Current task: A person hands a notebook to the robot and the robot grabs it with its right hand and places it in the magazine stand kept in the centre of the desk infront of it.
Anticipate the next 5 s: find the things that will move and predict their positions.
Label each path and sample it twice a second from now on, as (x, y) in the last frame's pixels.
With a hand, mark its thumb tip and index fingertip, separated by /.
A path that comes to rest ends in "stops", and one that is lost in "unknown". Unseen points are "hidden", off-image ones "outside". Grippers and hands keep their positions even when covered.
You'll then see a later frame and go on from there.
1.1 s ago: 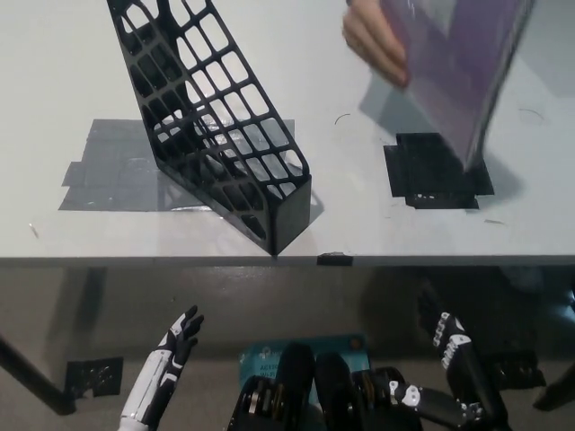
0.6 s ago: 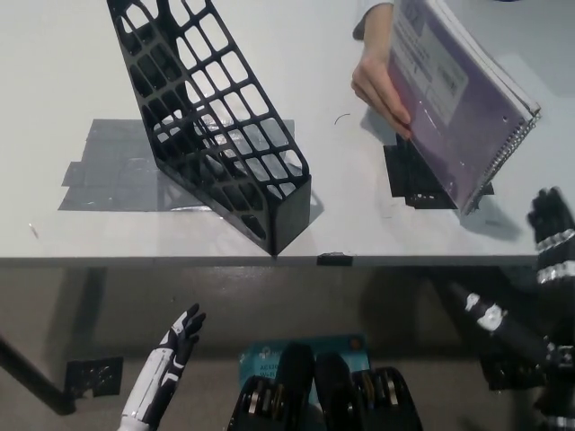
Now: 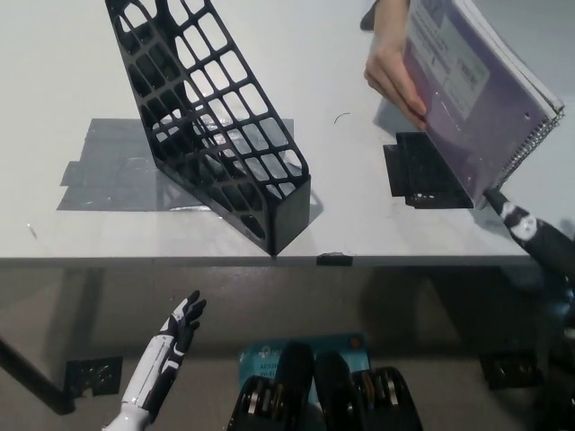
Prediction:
purple spiral notebook: (474, 92) (476, 91) (454, 92) (422, 102) (405, 114) (419, 71) (426, 15) (357, 20) (307, 43) (273, 56) (230, 90)
left robot hand: (198, 323)/(205, 301) (198, 324)/(205, 302) (198, 324)/(205, 301) (198, 322)/(205, 300) (198, 318)/(205, 296) (199, 320)/(206, 297) (197, 329)/(204, 306) (194, 337)/(201, 314) (193, 335)/(200, 311) (194, 329)/(201, 305) (193, 319)/(199, 296)
right robot hand: (486, 191)/(573, 103) (449, 134)/(557, 36) (420, 113)/(512, 28) (391, 128)/(459, 76) (386, 125)/(451, 86) (427, 78)/(486, 44) (467, 12)/(515, 0) (386, 0)/(438, 0) (319, 6)/(373, 4) (274, 24)/(332, 13) (233, 33)/(306, 9)
human hand: (431, 85)/(426, 114) (431, 85)/(427, 113) (413, 86)/(408, 115) (393, 92)/(380, 122) (382, 103)/(346, 137) outside outside outside outside outside outside

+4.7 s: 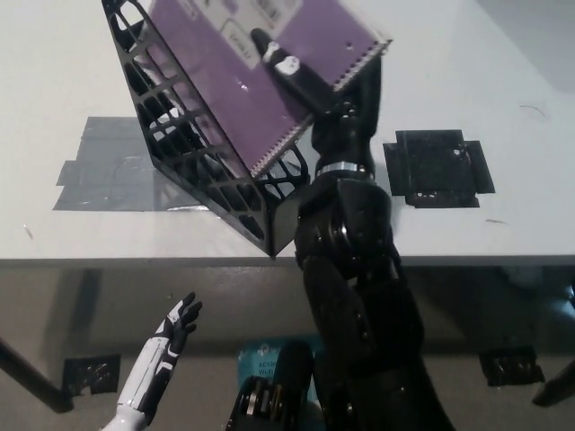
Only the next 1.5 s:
purple spiral notebook: (257, 61) (216, 105) (197, 126) (197, 126)
left robot hand: (195, 326)/(201, 303) (191, 316)/(198, 293) (190, 311)/(196, 288) (193, 313)/(200, 290)
right robot hand: (253, 31)/(314, 16) (223, 34)/(302, 5) (263, 16)/(378, 0) (371, 119)/(486, 54)

